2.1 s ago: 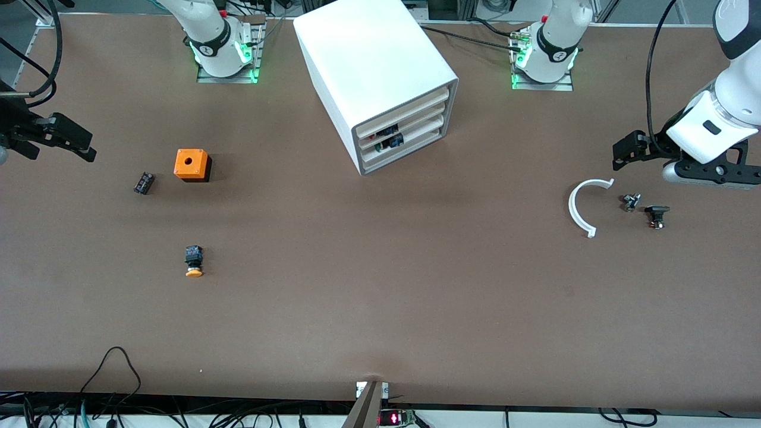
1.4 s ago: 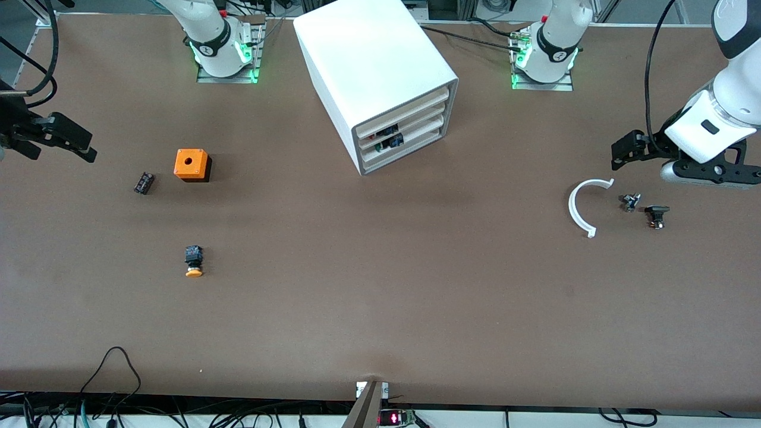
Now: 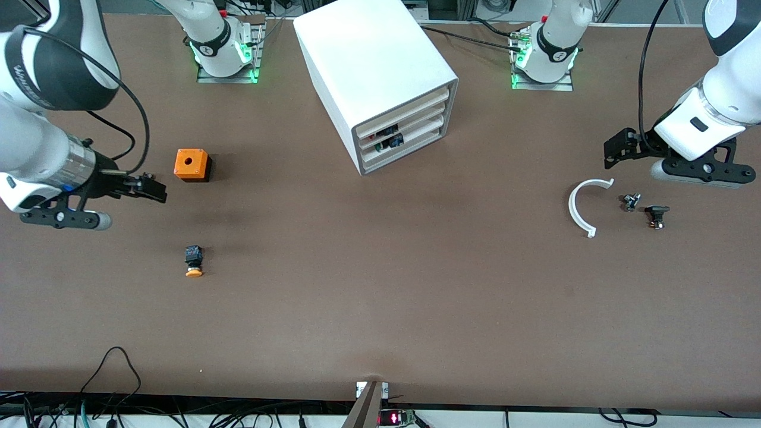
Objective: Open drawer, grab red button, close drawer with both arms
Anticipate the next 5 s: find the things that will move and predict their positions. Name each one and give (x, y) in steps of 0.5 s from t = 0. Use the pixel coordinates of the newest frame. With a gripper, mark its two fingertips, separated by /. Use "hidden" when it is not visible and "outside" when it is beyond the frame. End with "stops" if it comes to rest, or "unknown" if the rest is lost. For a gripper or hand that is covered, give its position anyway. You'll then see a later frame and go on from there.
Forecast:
red push button: (384, 131) (384, 131) (384, 131) (384, 131) (384, 131) (384, 131) (384, 131) (384, 131) (385, 132) (394, 144) (409, 167)
white drawer: (390, 95) (390, 95) (390, 95) (390, 95) (390, 95) (390, 95) (390, 95) (390, 95) (391, 97) (399, 110) (412, 133)
robot's left gripper: (606, 165)/(653, 170) (591, 150)/(636, 157) (517, 105)/(549, 123) (466, 147)/(483, 166) (450, 151)/(456, 169) (436, 140)/(438, 154) (422, 123)/(424, 135) (417, 114)/(419, 123) (412, 114)/(413, 117) (422, 127)/(422, 129) (440, 153)/(441, 155)
robot's right gripper: (122, 195)/(164, 200) (147, 207)/(186, 213) (169, 211)/(207, 219) (189, 209)/(227, 219) (217, 208)/(253, 220) (234, 208)/(270, 220) (249, 202)/(283, 217) (270, 198)/(303, 215) (288, 196)/(320, 216) (298, 195)/(330, 215) (324, 183)/(354, 206)

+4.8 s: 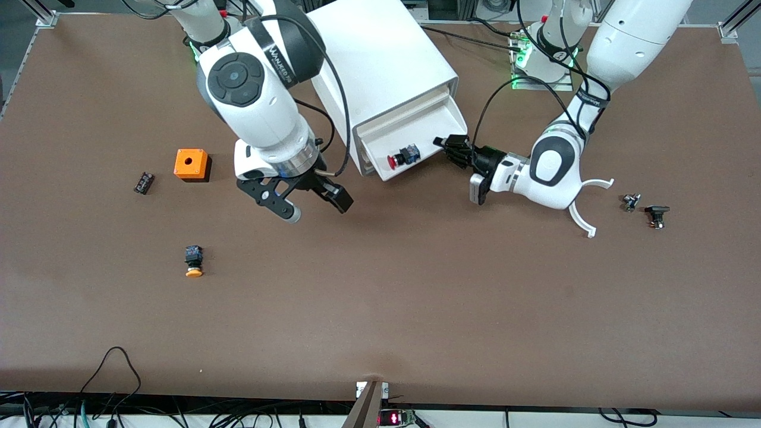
red push button: (404, 157) (415, 180) (415, 181) (415, 182) (415, 182) (416, 181) (421, 175) (389, 194) (320, 231) (267, 253) (250, 257)
white drawer: (407, 124) (417, 144) (418, 146) (419, 146) (419, 146) (419, 146) (419, 146) (419, 146) (419, 146) (419, 146) (411, 133)
robot's left gripper: (433, 141)/(434, 143) (445, 164)/(445, 167) (452, 166)/(454, 177) (463, 164)/(468, 175) (486, 166)/(508, 173) (501, 178)/(532, 178) (533, 195)/(574, 193) (524, 202)/(564, 197) (471, 216)/(503, 205) (439, 203)/(469, 190) (410, 176)/(440, 164)
robot's right gripper: (311, 188)/(342, 209) (350, 176)/(375, 203) (389, 168)/(409, 196) (408, 169)/(426, 197) (412, 167)/(429, 193) (420, 172)/(427, 184) (423, 165)/(432, 177) (405, 168)/(416, 179) (326, 216)/(339, 226) (265, 239)/(280, 245) (236, 251)/(251, 253)

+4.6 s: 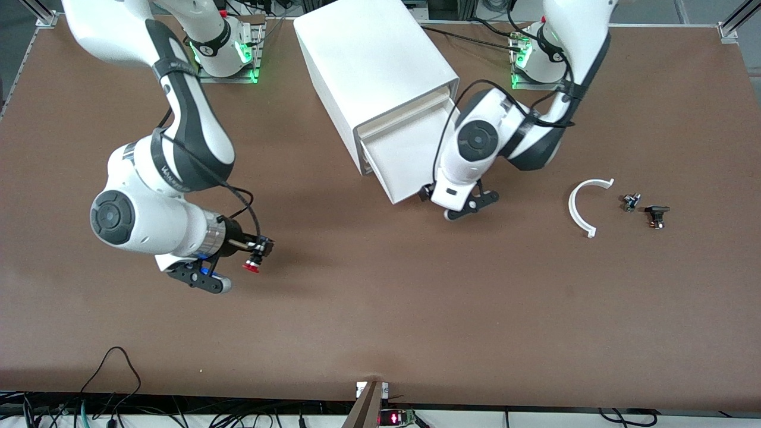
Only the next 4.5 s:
red push button: (256, 257) (248, 257) (241, 258) stops
white drawer: (419, 146) (408, 128) (398, 110) (390, 95) stops
robot's left gripper: (429, 196)/(459, 183) (406, 170)/(436, 159) (392, 152)/(423, 143) (390, 145)/(420, 137) (394, 147)/(425, 139) (428, 179)/(462, 172) (495, 201)/(534, 199) (559, 184)/(604, 190) (623, 159)/(674, 168) (622, 150)/(672, 159)
robot's right gripper: (254, 242)/(269, 247) (234, 252)/(248, 253) (223, 255)/(237, 254) (225, 252)/(239, 250) (221, 253)/(243, 251) (179, 259)/(213, 257) (131, 231)/(170, 231) (73, 193)/(119, 193) (39, 176)/(90, 175) (18, 180)/(75, 180)

